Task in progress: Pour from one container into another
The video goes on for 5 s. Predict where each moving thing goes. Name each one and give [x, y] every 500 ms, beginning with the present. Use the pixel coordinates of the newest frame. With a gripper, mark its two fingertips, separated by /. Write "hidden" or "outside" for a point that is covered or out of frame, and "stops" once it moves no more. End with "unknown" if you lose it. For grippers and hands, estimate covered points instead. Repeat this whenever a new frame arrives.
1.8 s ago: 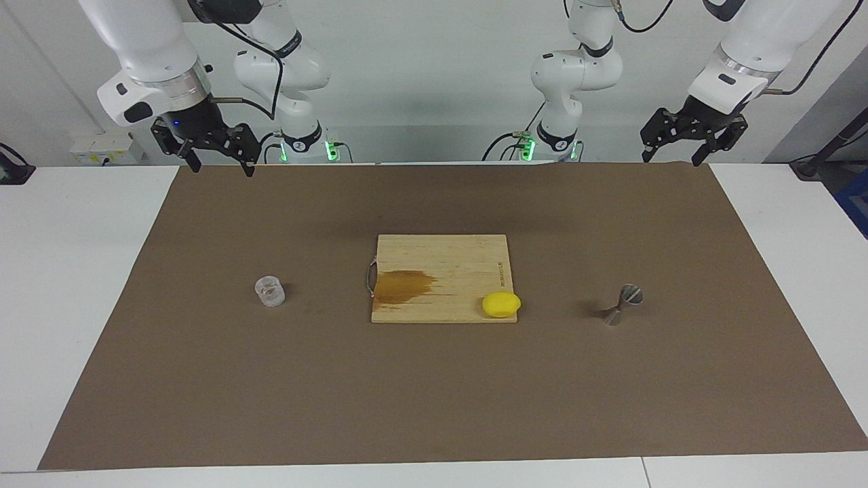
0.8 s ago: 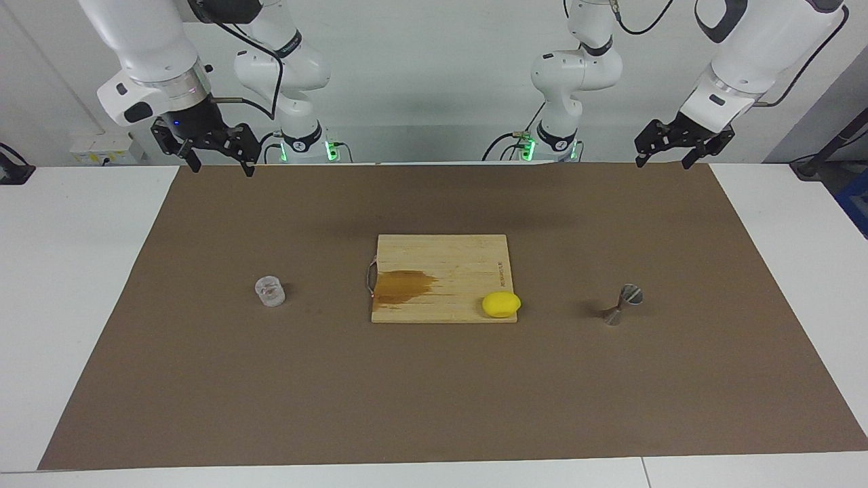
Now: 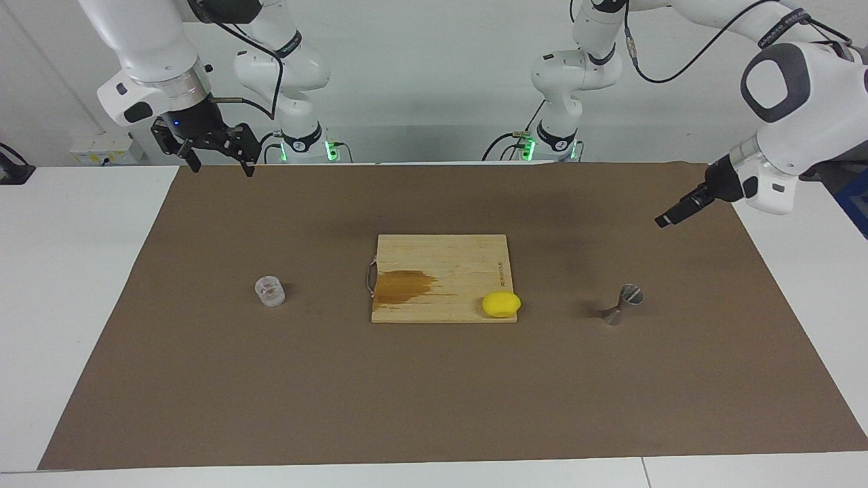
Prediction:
robot's left gripper: [659, 224]/[682, 205] [697, 260]/[678, 229] [697, 271]/[661, 243] [686, 284]/[649, 261] [665, 297]/[628, 276] [652, 303]/[616, 283] [645, 305]/[614, 287] [650, 306]/[619, 291] [647, 311]/[616, 296] [650, 311]/[619, 297] [642, 311]/[621, 301]
robot's right gripper: [200, 168]/[249, 173] [200, 168]/[249, 173] [200, 168]/[249, 173] [200, 168]/[249, 173] [194, 152]/[245, 157] stops

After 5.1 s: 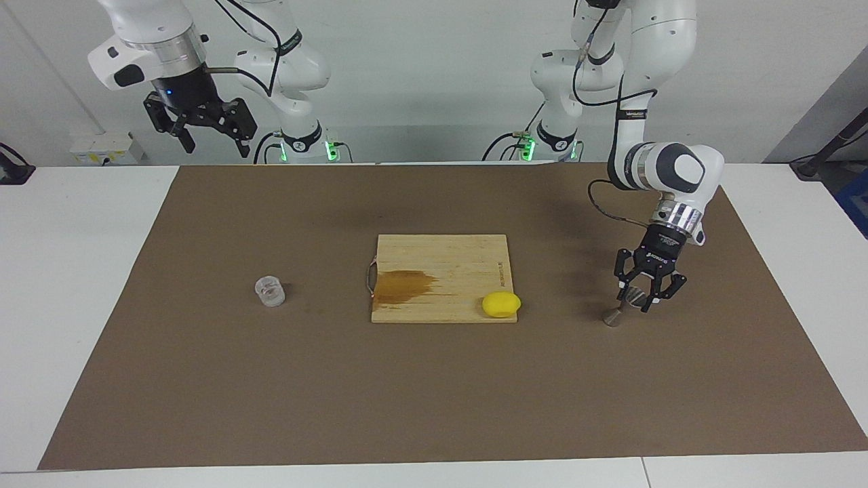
metal jigger: [624, 306] [596, 296] [521, 276] [464, 265] [420, 261] [412, 263] stops
robot's left gripper: [642, 311]/[620, 301] [618, 297]/[595, 285] [514, 271]/[497, 255] [445, 253]/[431, 238] [417, 264]/[404, 249] [407, 266]/[395, 251] [408, 267]/[395, 253] [408, 268]/[396, 254] [408, 268]/[396, 254] [413, 270]/[396, 251] [418, 269]/[395, 244]
robot's right gripper: [193, 150]/[244, 154] [193, 150]/[244, 154] [193, 150]/[244, 154] [193, 150]/[244, 154] [193, 150]/[244, 154] [193, 150]/[244, 154] [193, 149]/[244, 154] [192, 149]/[243, 154] [186, 152]/[236, 157] [190, 173]/[239, 179] [190, 182]/[240, 187]

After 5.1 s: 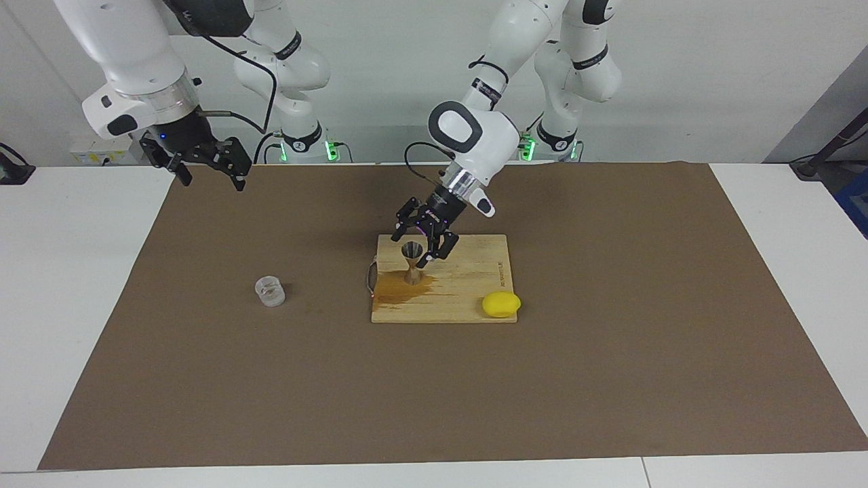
robot's left gripper: [418, 267]/[394, 242] [426, 258]/[401, 232] [506, 280]/[480, 252] [545, 271]/[529, 251] [567, 255]/[578, 233] [598, 236]/[627, 221] [639, 211]/[680, 212] [663, 182]/[708, 185] [656, 177]/[701, 179] [643, 182]/[689, 184] [650, 183]/[696, 184]
robot's right gripper: [190, 182]/[240, 187] [196, 182]/[245, 187] [203, 194]/[249, 204] [226, 186]/[242, 214] [236, 212]/[233, 244] [235, 246]/[226, 281] [255, 267]/[248, 300] [264, 276]/[256, 308] [272, 278]/[265, 310] [280, 280]/[275, 307] [279, 286]/[275, 304]

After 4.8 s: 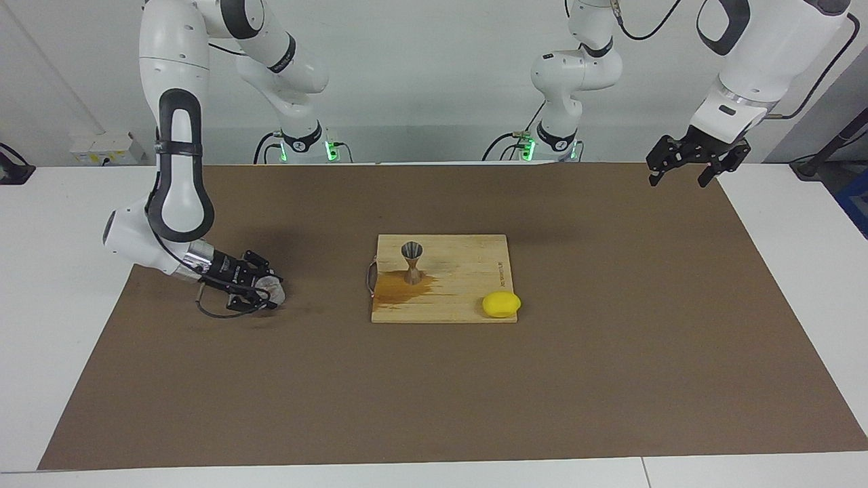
small clear glass: [270, 290] [270, 288] [288, 280] [336, 265] [368, 256] [384, 251] [385, 252] [385, 249] [386, 245] stops
robot's left gripper: [656, 183]/[701, 183] [635, 178]/[679, 180] [635, 174]/[680, 176] stops
robot's right gripper: [281, 286]/[277, 303] [278, 285]/[274, 302] [315, 278]/[311, 296] [351, 265]/[349, 283] [369, 259]/[368, 277] [381, 254]/[382, 271] [388, 251]/[392, 267] [386, 250]/[394, 264] [384, 247]/[393, 260] stops

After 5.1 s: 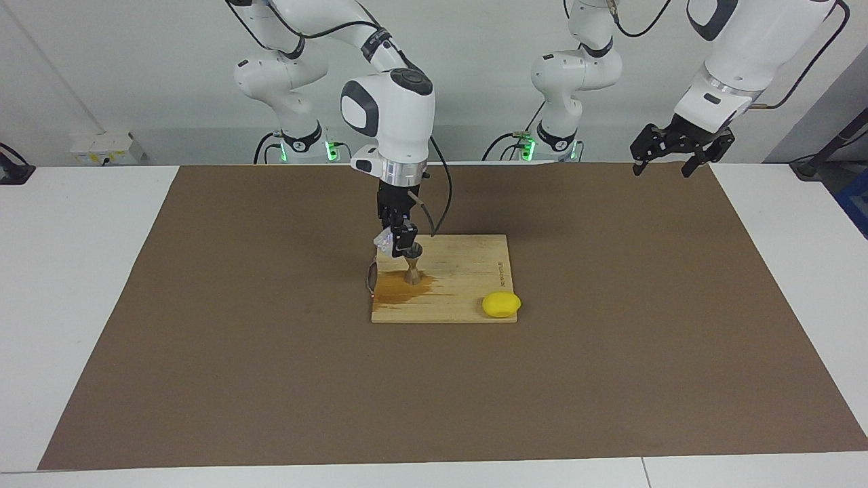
small clear glass: [388, 241] [388, 241] [389, 241] [389, 242] [374, 252] [335, 267] [301, 279] [278, 287] [267, 292] stops
robot's right gripper: [387, 242]/[396, 256] [388, 242]/[396, 256] [390, 241]/[398, 255] [393, 240]/[400, 255] [378, 251]/[379, 268] [334, 271]/[330, 290] [307, 278]/[301, 297] [283, 285]/[279, 303] [273, 290]/[270, 308] [274, 290]/[272, 308] [247, 283]/[240, 314]

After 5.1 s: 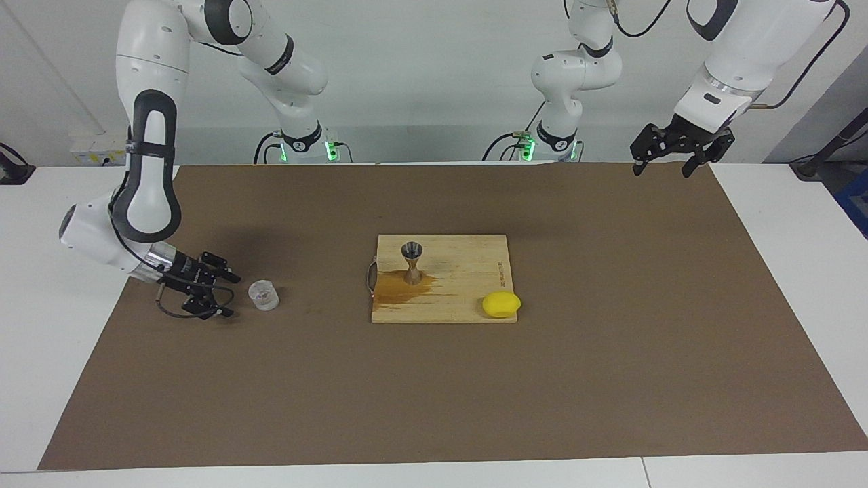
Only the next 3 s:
robot's right gripper: [240, 282]/[234, 313] [225, 269]/[233, 296] [251, 261]/[284, 275] [234, 224]/[276, 228] [204, 187]/[252, 192] [206, 189]/[253, 194] [211, 187]/[259, 191]

